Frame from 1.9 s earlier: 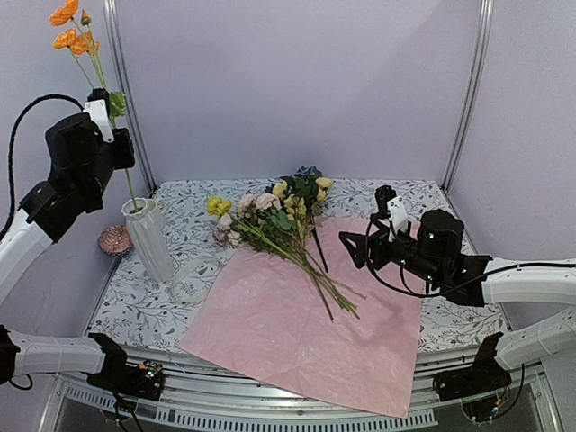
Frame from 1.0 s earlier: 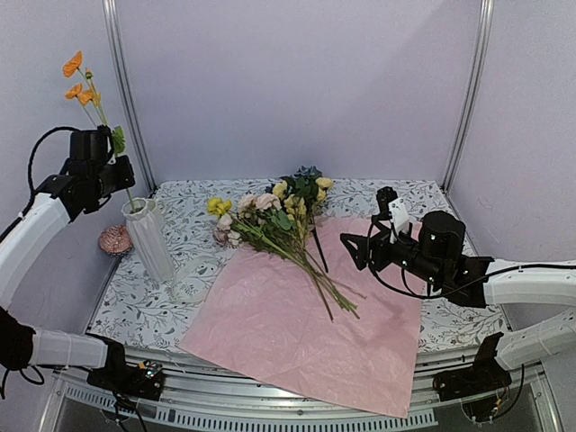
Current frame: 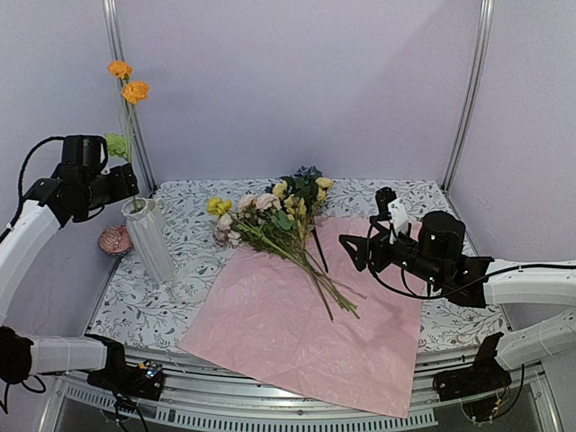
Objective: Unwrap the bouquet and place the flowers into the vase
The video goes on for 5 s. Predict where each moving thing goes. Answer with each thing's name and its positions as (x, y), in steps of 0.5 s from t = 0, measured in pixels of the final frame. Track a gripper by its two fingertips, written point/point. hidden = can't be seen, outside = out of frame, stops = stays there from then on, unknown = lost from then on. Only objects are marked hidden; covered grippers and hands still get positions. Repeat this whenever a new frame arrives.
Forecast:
pale pink rose stem: (288, 234) (288, 234) (288, 234) (288, 234) (288, 234) (288, 234) (288, 234) (289, 230) (297, 205) (304, 179) (303, 157)
robot's left gripper: (106, 191)/(135, 180) (111, 177)/(139, 165) (157, 187)/(176, 180) (179, 197)/(198, 190) (184, 196)/(202, 190) (184, 196)/(203, 189) (185, 197)/(204, 190) (186, 198)/(206, 191) (187, 198)/(206, 192) (194, 199)/(214, 194) (220, 202)/(237, 201)
robot's right gripper: (340, 238)/(369, 220) (336, 241)/(357, 228) (324, 244)/(336, 238) (323, 264)/(334, 260) (322, 267)/(333, 263) (321, 272)/(330, 269) (321, 271)/(323, 269) (321, 273)/(323, 272) (328, 258)/(328, 258) (338, 231)/(339, 231) (342, 224)/(342, 224)

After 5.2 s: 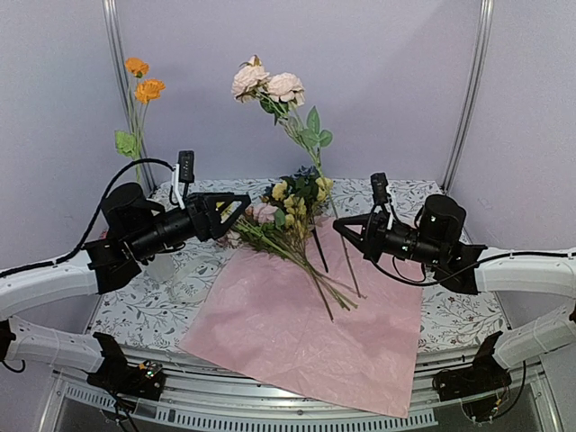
pale pink rose stem: (302, 146) (286, 149) (278, 148) (276, 149) (255, 141) (196, 125) (144, 108) (97, 91) (66, 78) (70, 80) (78, 95)
robot's left gripper: (234, 196)/(249, 198) (272, 179)/(284, 183) (290, 181)/(296, 183) (299, 185)/(299, 185) (279, 178)/(279, 179) (213, 165)/(214, 165) (162, 136)/(162, 136) (112, 119)/(113, 119) (83, 103)/(84, 103) (93, 111)/(94, 110) (95, 122)/(96, 122)
robot's right gripper: (334, 225)/(335, 224) (319, 235)/(320, 234) (313, 236)/(313, 236) (310, 241)/(310, 240) (316, 237)/(332, 218) (333, 227)/(362, 207) (346, 235)/(378, 219) (351, 244)/(383, 230) stops

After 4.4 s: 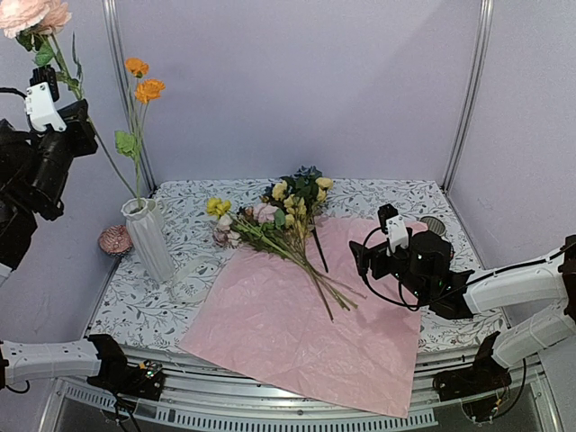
pale pink rose stem: (68, 76) (76, 91) (84, 106) (92, 121) (106, 151) (118, 163) (130, 169) stops
robot's left gripper: (87, 104)/(88, 104) (98, 122)/(99, 122) (96, 131)/(96, 131) (104, 142)/(105, 141) (117, 174)/(117, 174) (110, 182)/(133, 172) (122, 194)/(144, 181) (154, 194)/(171, 186) (183, 190)/(201, 191) (188, 191)/(205, 197) (197, 204)/(218, 204)
robot's right gripper: (351, 243)/(384, 229) (352, 244)/(385, 230) (353, 244)/(386, 230) (353, 244)/(386, 230) (353, 244)/(386, 230) (353, 244)/(386, 230) (349, 248)/(381, 233) (331, 241)/(361, 226) (327, 245)/(358, 232) (320, 248)/(348, 238) (325, 255)/(348, 247)

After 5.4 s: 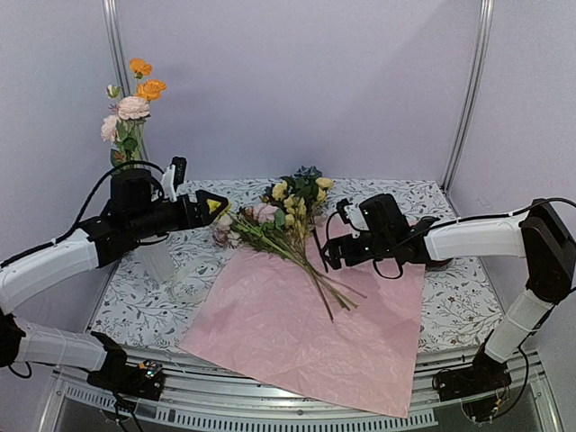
pale yellow rose stem: (303, 234) (303, 234) (303, 234) (303, 234) (303, 234) (303, 234) (304, 229) (306, 195) (315, 160) (323, 135) (321, 125)
robot's left gripper: (204, 208)/(227, 202) (206, 212)/(228, 207) (218, 225)/(240, 221) (227, 232)/(248, 229) (230, 231)/(250, 229) (231, 230)/(251, 229) (231, 230)/(251, 229) (231, 228)/(250, 225) (240, 215)/(258, 217) (258, 203)/(273, 212) (275, 182)/(291, 193)
robot's right gripper: (322, 253)/(351, 244) (330, 251)/(349, 246) (327, 259)/(343, 255) (324, 265)/(334, 263) (310, 276)/(320, 272) (315, 291)/(322, 289) (317, 288)/(318, 288) (315, 260)/(316, 260) (324, 233)/(325, 233) (327, 224)/(328, 223) (326, 219)/(327, 219)

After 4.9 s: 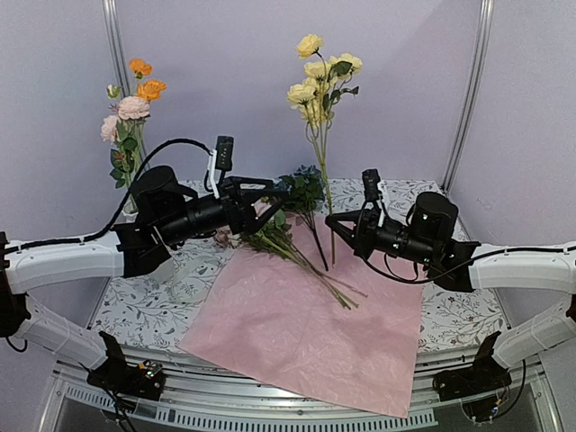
pale yellow rose stem: (322, 126) (314, 121) (288, 124) (280, 131) (277, 130) (262, 123) (205, 118) (160, 116) (134, 117) (83, 98) (67, 108)
robot's left gripper: (272, 183)/(288, 194) (289, 180)/(304, 192) (294, 179)/(303, 186) (290, 171)/(295, 175) (286, 173)/(289, 174) (277, 175)/(277, 175) (212, 163)/(213, 163) (170, 171)/(171, 171) (149, 174)/(150, 174) (102, 136)/(103, 136) (88, 130)/(89, 129)
robot's right gripper: (327, 220)/(327, 220) (318, 222)/(318, 222) (301, 236)/(302, 235) (297, 243)/(298, 242) (297, 243)/(298, 242) (301, 249)/(318, 224) (342, 235)/(367, 214) (348, 236)/(381, 219) (355, 234)/(389, 224) stops

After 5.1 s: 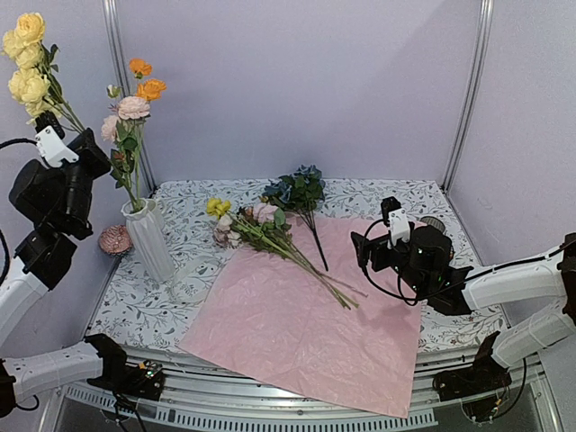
orange poppy stem: (140, 139) (140, 139) (138, 139) (150, 138) (159, 138) stops
pale pink rose stem: (131, 169) (131, 169) (131, 169) (138, 169) (146, 167) stops
pale yellow rose stem: (65, 110) (78, 140) (91, 164) (103, 178) (108, 190) stops
robot's left gripper: (90, 132)/(91, 132) (100, 160)/(100, 160) (114, 187)/(114, 186) (121, 199)/(127, 196) (122, 202)/(134, 197) (110, 200)/(134, 188) (113, 200)/(139, 188) (145, 196)/(168, 193) (165, 200)/(184, 200) (171, 201)/(191, 201) (175, 201)/(195, 201)
robot's right gripper: (353, 234)/(386, 222) (353, 234)/(386, 222) (352, 235)/(386, 222) (351, 237)/(385, 224) (351, 237)/(384, 224) (348, 239)/(381, 226) (343, 244)/(375, 228) (336, 242)/(359, 230) (325, 252)/(339, 245) (328, 277)/(338, 271) (327, 290)/(336, 284)

